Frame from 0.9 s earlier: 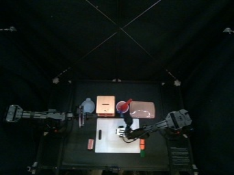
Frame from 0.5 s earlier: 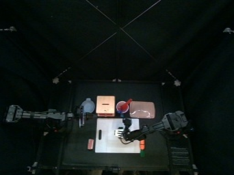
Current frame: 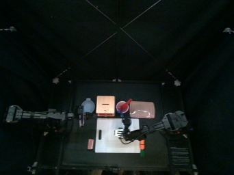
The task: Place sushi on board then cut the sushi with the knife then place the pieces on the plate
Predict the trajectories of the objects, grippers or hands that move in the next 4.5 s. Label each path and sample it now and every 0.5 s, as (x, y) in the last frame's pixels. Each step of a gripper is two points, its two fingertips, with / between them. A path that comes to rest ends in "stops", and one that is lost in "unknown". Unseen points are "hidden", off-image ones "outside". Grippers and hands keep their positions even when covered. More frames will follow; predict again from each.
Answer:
right gripper: (117, 134)/(125, 134) (119, 133)/(127, 131) (127, 121)/(134, 119) (131, 110)/(138, 109) (131, 100)/(138, 101) (128, 98)/(134, 99) (126, 97)/(133, 99) (127, 100)/(131, 102) stops

